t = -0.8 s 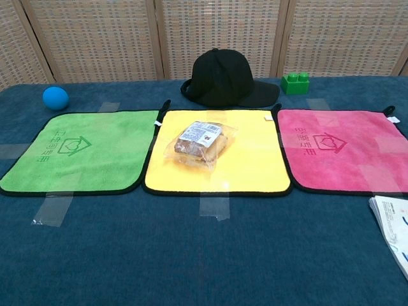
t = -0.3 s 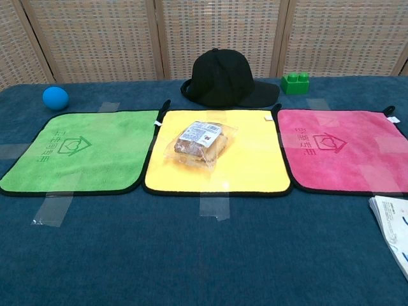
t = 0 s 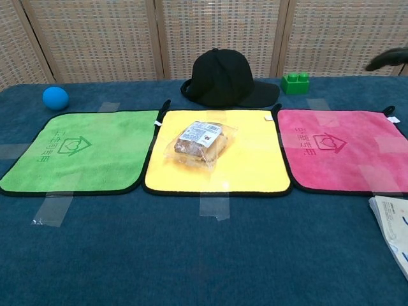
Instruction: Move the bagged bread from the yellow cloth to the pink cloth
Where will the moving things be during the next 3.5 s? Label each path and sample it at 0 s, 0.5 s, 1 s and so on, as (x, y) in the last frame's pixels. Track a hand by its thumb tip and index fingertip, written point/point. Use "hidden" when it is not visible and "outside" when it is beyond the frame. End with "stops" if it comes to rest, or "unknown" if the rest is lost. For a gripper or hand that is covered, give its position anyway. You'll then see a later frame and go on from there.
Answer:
bagged bread: (201, 144) (201, 144) (201, 144) (220, 145) (259, 146) (309, 144) (340, 141) (346, 140)
robot hand: (407, 91)/(367, 69) (229, 100)/(200, 103) (188, 130)/(167, 135) (190, 140)/(177, 150) (235, 136)/(226, 151) (293, 137)/(286, 154) (334, 126)/(318, 138) (341, 111)/(315, 115)

